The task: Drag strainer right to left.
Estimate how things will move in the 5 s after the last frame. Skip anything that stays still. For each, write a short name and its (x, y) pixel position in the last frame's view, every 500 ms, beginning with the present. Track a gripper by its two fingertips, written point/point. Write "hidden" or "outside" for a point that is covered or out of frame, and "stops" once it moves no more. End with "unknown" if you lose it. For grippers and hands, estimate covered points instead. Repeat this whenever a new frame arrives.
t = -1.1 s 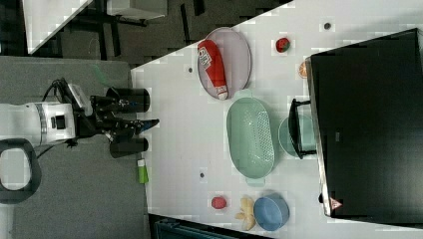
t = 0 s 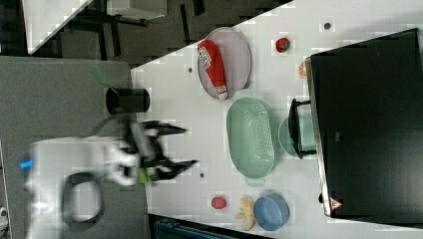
green oval strainer: (251, 138) (251, 138) (251, 138) (249, 140) (237, 141) (221, 142) (208, 144) (195, 146) (184, 146) (175, 145) (174, 145)
black robot gripper: (187, 131)/(198, 161) (214, 133)/(221, 162) (240, 135)/(244, 162) (250, 136)/(252, 161) (235, 135)/(237, 160) (219, 137)/(221, 161) (206, 138)/(208, 161) (193, 140)/(195, 161) (181, 140)/(183, 160) (170, 138)/(172, 159) (149, 128)/(156, 149)

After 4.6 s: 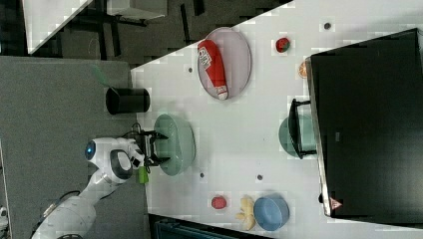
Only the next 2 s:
black robot gripper: (169, 138)/(171, 158) (146, 126)/(153, 148) (124, 114)/(136, 138) (130, 112)/(147, 140) (175, 123)/(191, 159)

